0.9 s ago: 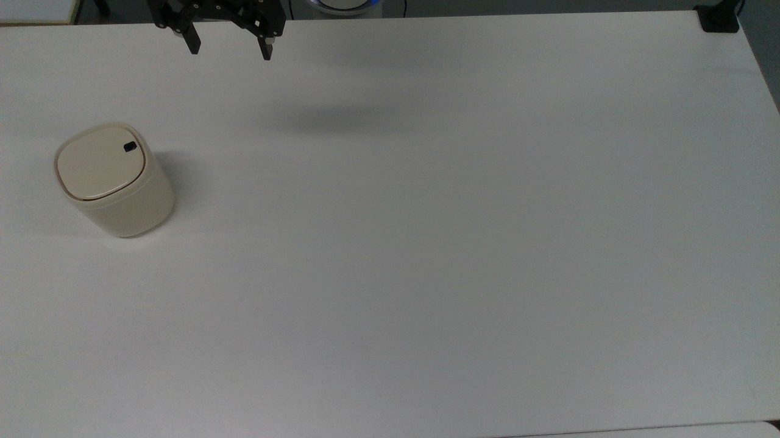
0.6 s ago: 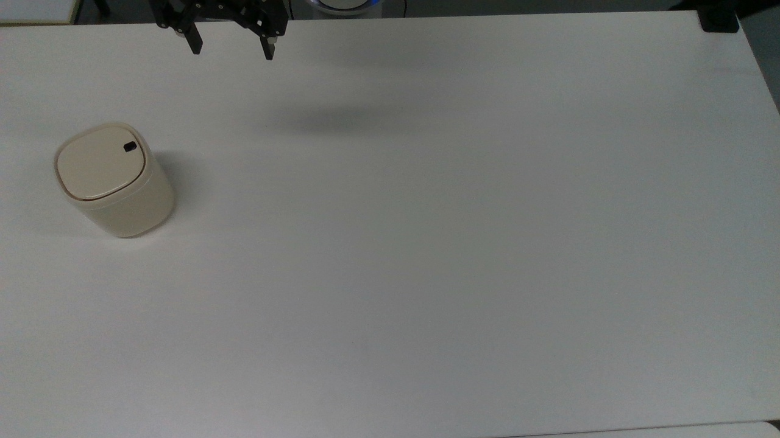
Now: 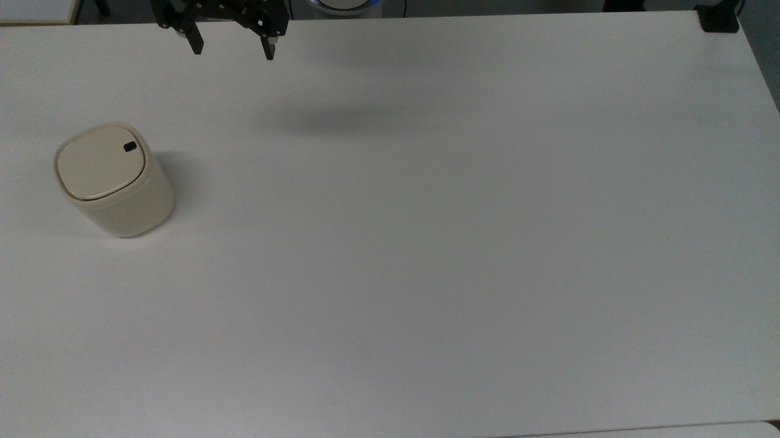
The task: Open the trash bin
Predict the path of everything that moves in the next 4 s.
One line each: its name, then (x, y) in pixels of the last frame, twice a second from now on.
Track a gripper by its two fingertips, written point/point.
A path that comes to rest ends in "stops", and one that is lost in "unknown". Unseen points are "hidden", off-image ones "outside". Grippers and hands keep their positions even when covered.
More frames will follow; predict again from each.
cream trash bin lid: (100, 163) (100, 163) (100, 163) (100, 163) (100, 163) (101, 164) (88, 161) (54, 156) (54, 156)
gripper: (203, 50)/(268, 55) (224, 59)/(247, 60) (190, 93)/(191, 93) (122, 131)/(122, 131) (121, 143)/(121, 143) (124, 156)/(124, 156) (120, 147)/(121, 147) (231, 115)/(239, 116) (275, 85)/(337, 88)

